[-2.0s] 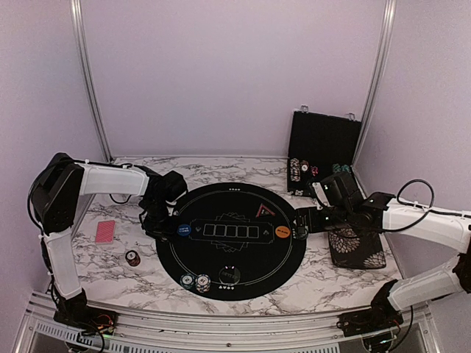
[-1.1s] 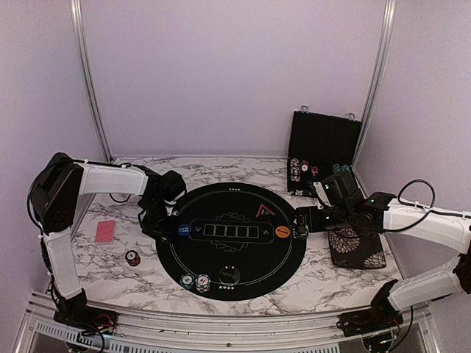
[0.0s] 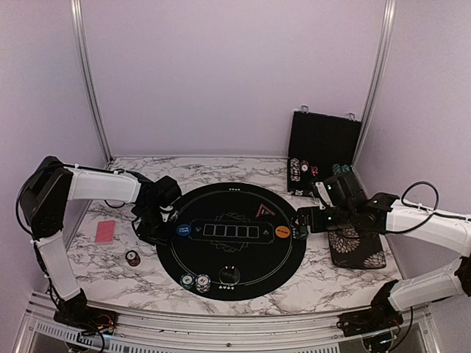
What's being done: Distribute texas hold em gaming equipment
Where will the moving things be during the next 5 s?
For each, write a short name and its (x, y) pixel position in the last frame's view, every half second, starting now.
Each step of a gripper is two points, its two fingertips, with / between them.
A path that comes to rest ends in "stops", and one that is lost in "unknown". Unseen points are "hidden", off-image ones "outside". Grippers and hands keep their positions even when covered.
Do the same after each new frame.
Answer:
left gripper: (157, 245)/(169, 239) (158, 244)/(170, 237) (155, 242)/(169, 236) (146, 244)/(161, 239) (124, 252)/(143, 250) (120, 256)/(141, 254) (121, 258)/(140, 256) (123, 259)/(140, 256) stops

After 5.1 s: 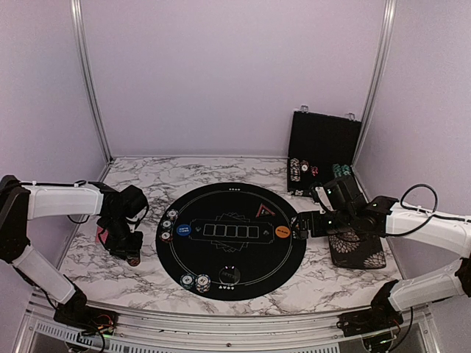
red and black poker chip stack: (132, 257) (133, 253) (141, 248) (167, 241) (196, 238) (211, 240) (227, 242) (230, 242) (230, 243) (230, 243) hidden
left gripper: (126, 259)/(139, 256) (126, 256)/(140, 253) (135, 251)/(148, 247) (163, 243)/(174, 238) (192, 240)/(201, 234) (208, 243)/(216, 236) (224, 246)/(231, 238) (221, 234)/(231, 225) (212, 217)/(227, 208) (178, 207)/(196, 195) (169, 206)/(186, 193)
right gripper: (297, 238)/(296, 222) (297, 238)/(296, 222) (297, 238)/(296, 222) (297, 238)/(295, 221) (298, 238)/(296, 222) (300, 238)/(298, 222) (302, 239)/(300, 223) (296, 238)/(294, 221) (289, 236)/(286, 220) (258, 242)/(257, 225) (237, 246)/(236, 231)

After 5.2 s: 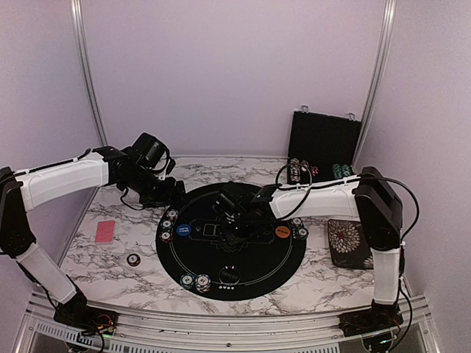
left gripper: (165, 205)/(182, 193) (165, 206)/(182, 193) (165, 208)/(182, 195) (165, 208)/(182, 195) (165, 208)/(182, 195) (166, 209)/(182, 196) (167, 210)/(184, 197) (169, 211)/(186, 197) (170, 209)/(187, 196) (169, 211)/(186, 198) (159, 217)/(176, 208)
right gripper: (227, 248)/(227, 233) (227, 249)/(229, 235) (228, 249)/(230, 238) (228, 249)/(230, 238) (233, 249)/(235, 238) (248, 249)/(249, 238) (266, 252)/(266, 241) (284, 254)/(284, 243) (296, 253)/(296, 242) (299, 253)/(298, 241) (291, 250)/(290, 236)

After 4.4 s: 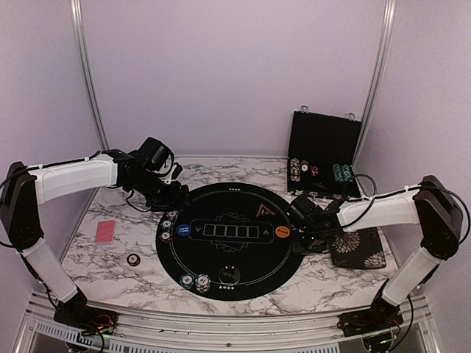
red and black poker chip stack: (133, 260) (133, 260) (133, 260) (133, 260) (133, 260) (133, 260) (133, 260) (133, 260) (133, 260) (136, 260) (149, 255)
left gripper: (171, 210)/(188, 196) (160, 217)/(178, 206) (150, 223)/(168, 216) (136, 242)/(156, 235) (123, 260)/(145, 254) (122, 265)/(143, 260) (125, 264)/(141, 260) (127, 263)/(140, 260) (127, 263)/(140, 260) (131, 263)/(143, 260) (144, 259)/(155, 255)
right gripper: (300, 253)/(299, 242) (292, 250)/(291, 237) (284, 247)/(283, 232) (281, 241)/(279, 225) (278, 235)/(275, 218) stops

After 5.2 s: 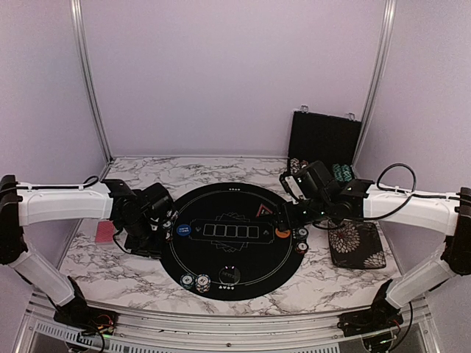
left gripper: (150, 257)/(161, 252) (180, 261)/(189, 256) (212, 273)/(219, 266) (229, 288)/(237, 280) (228, 295)/(235, 287) (227, 296)/(235, 288) (225, 297)/(233, 288) (224, 297)/(233, 288) (224, 297)/(233, 288) (224, 298)/(234, 288) (224, 298)/(237, 288)
right gripper: (279, 231)/(275, 215) (284, 234)/(281, 217) (294, 235)/(290, 219) (297, 237)/(294, 221) stops

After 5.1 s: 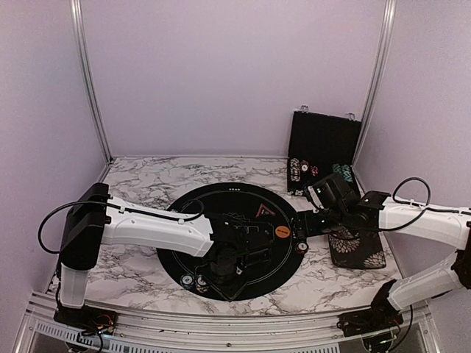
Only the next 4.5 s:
red-backed card deck: hidden hidden (105, 232) (105, 232) (105, 232) (105, 232) (105, 232) (105, 232) (106, 232) (116, 232)
left gripper: (224, 298)/(237, 288) (227, 290)/(243, 277) (225, 268)/(240, 254) (163, 246)/(183, 236) (98, 226)/(123, 222) (89, 229)/(115, 225) (87, 231)/(115, 228) (91, 233)/(116, 231) (94, 233)/(116, 231) (104, 233)/(126, 231)
right gripper: (299, 239)/(296, 223) (299, 239)/(296, 223) (298, 239)/(295, 222) (289, 229)/(284, 214) (278, 219)/(273, 205) stops

